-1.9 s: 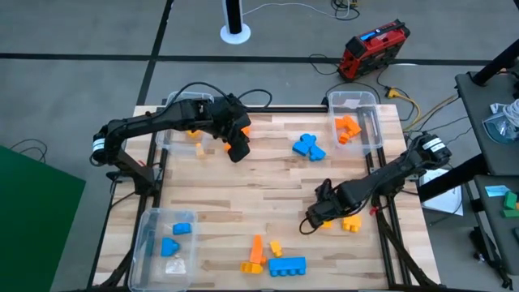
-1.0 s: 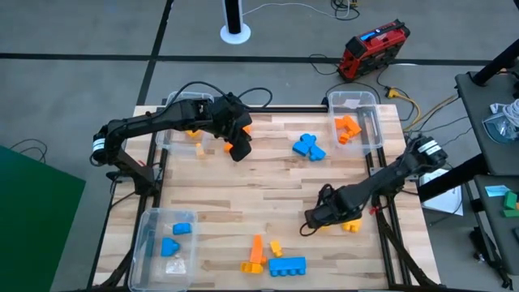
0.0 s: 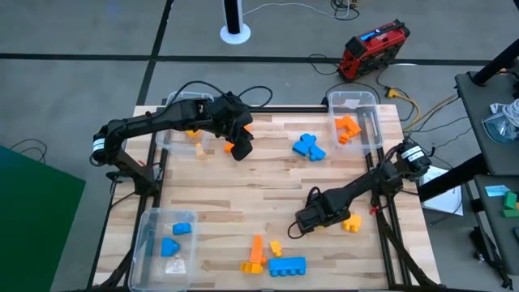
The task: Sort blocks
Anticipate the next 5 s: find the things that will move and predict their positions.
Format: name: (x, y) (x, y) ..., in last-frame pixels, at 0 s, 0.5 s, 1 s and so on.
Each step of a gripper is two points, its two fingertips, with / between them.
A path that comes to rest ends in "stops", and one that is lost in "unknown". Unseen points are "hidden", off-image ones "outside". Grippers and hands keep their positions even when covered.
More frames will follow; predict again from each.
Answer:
yellow block: (323, 221) (319, 221) (318, 217) (293, 182) (284, 174) (280, 174) (277, 172) (277, 171) (277, 173) (277, 173) (262, 156)
left gripper: (253, 140)/(252, 121) (253, 140)/(252, 121) (255, 149)/(252, 129) (255, 169)/(252, 144) (260, 174)/(264, 151) (266, 175)/(277, 155) (270, 180)/(279, 160) (273, 182)/(280, 163) (274, 180)/(280, 166) (274, 179)/(279, 166) (259, 162)/(265, 150)
right gripper: (319, 227)/(319, 213) (318, 226)/(317, 214) (317, 222)/(316, 210) (295, 191)/(293, 174) (286, 186)/(284, 165) (282, 189)/(281, 165) (282, 186)/(279, 164) (281, 186)/(278, 164) (282, 187)/(279, 165) (282, 187)/(279, 165) (281, 174)/(279, 155)

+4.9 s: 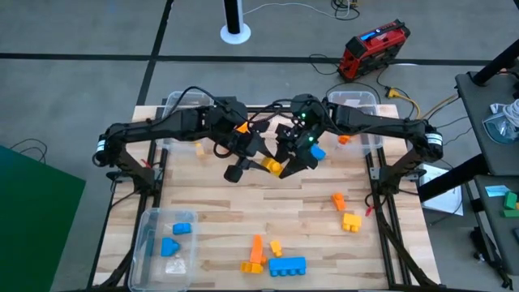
yellow block: (272, 166) (220, 116) (192, 111) (181, 120) (177, 128) (180, 133) stops
left gripper: (270, 172)/(276, 160) (217, 122)/(222, 109) (191, 117)/(195, 105) (178, 124)/(184, 114) (174, 132)/(181, 122) (171, 133)/(182, 122) (175, 130)/(187, 118) (193, 131)/(202, 117) (217, 140)/(224, 125) (236, 148)/(242, 132) (237, 151)/(242, 137)
right gripper: (281, 178)/(277, 158) (285, 155)/(287, 144) (281, 151)/(285, 141) (281, 151)/(284, 140) (278, 148)/(281, 138) (277, 148)/(281, 137) (276, 145)/(281, 134) (278, 139)/(285, 129) (284, 137)/(291, 125) (289, 135)/(297, 123) (289, 135)/(296, 123)

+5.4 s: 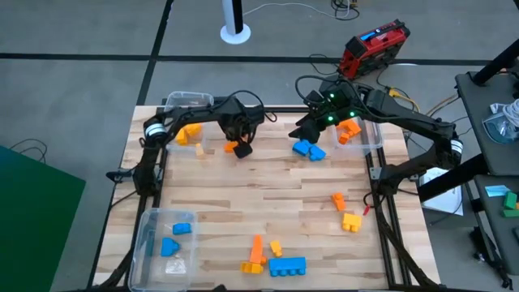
orange sloped block: (236, 146) (236, 147) (237, 149) (242, 153) (248, 152) (254, 141) (261, 144) (265, 146) (266, 147) (271, 146) (283, 144)
left gripper: (238, 152)/(242, 138) (237, 153)/(241, 140) (238, 154)/(242, 143) (242, 159)/(245, 147) (246, 158)/(250, 146) (251, 148)/(254, 135) (257, 152)/(261, 139) (260, 154)/(263, 141) (262, 156)/(264, 141) (261, 157)/(263, 140) (259, 160)/(261, 138)
right gripper: (289, 135)/(296, 123) (289, 136)/(296, 124) (289, 136)/(296, 124) (289, 136)/(296, 124) (289, 136)/(296, 124) (285, 136)/(293, 121) (269, 143)/(277, 127) (263, 148)/(270, 134) (263, 149)/(268, 137) (269, 148)/(273, 137) (281, 148)/(284, 136)

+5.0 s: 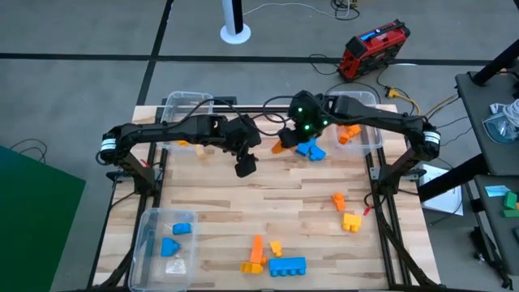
orange sloped block: (283, 144) (337, 113) (343, 119) stops
left gripper: (259, 160)/(261, 138) (254, 160)/(258, 140) (254, 160)/(258, 140) (254, 160)/(258, 140) (253, 162)/(257, 143) (254, 173)/(259, 154) (254, 193)/(259, 171) (254, 212)/(254, 187) (257, 230)/(262, 210) (264, 245)/(280, 233) (267, 251)/(281, 238)
right gripper: (281, 148)/(284, 136) (335, 118)/(338, 107) (341, 122)/(345, 110) (338, 125)/(344, 109) (335, 140)/(345, 113) (332, 178)/(347, 140) (328, 212)/(338, 177) (320, 224)/(331, 197) (315, 225)/(325, 199) (310, 228)/(319, 203) (310, 223)/(320, 200)

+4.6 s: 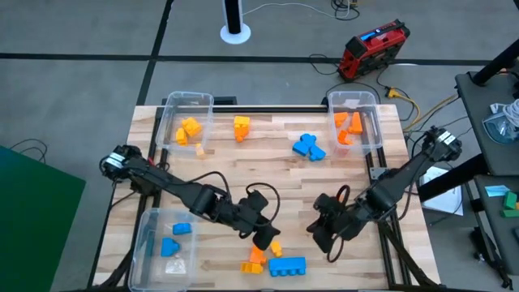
small yellow block: (276, 248) (276, 248) (276, 248) (276, 248) (279, 238) (280, 225) (279, 224) (279, 223) hidden hidden hidden
left gripper: (265, 245)/(281, 233) (267, 252)/(282, 239) (269, 255)/(282, 243) (272, 253)/(281, 244) (275, 241)/(283, 235) (276, 227)/(284, 221) (275, 225)/(284, 220) (275, 226)/(284, 220) (274, 230)/(285, 220) stops
right gripper: (307, 230)/(316, 204) (311, 221)/(320, 199) (313, 216)/(323, 195) stops

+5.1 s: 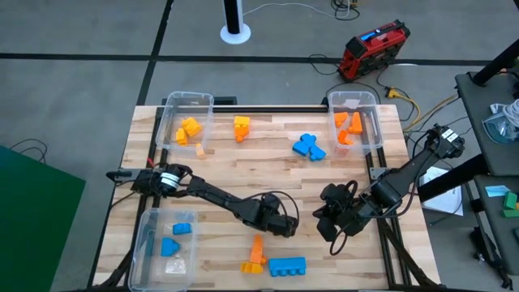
left gripper: (277, 230)/(285, 224) (277, 230)/(285, 224) (277, 209)/(284, 203) (245, 160)/(252, 154) (198, 131)/(205, 125) (189, 130)/(198, 124) (186, 128)/(200, 121) (186, 110)/(200, 101) (184, 97)/(198, 88) stops
right gripper: (312, 214)/(323, 195) (312, 214)/(323, 195) (313, 212)/(322, 193) (314, 204)/(326, 181) (322, 182)/(340, 146) (321, 151)/(339, 117) (322, 142)/(342, 110) (324, 134)/(344, 101) (319, 132)/(336, 101) (307, 144)/(319, 123) (300, 151)/(310, 135)

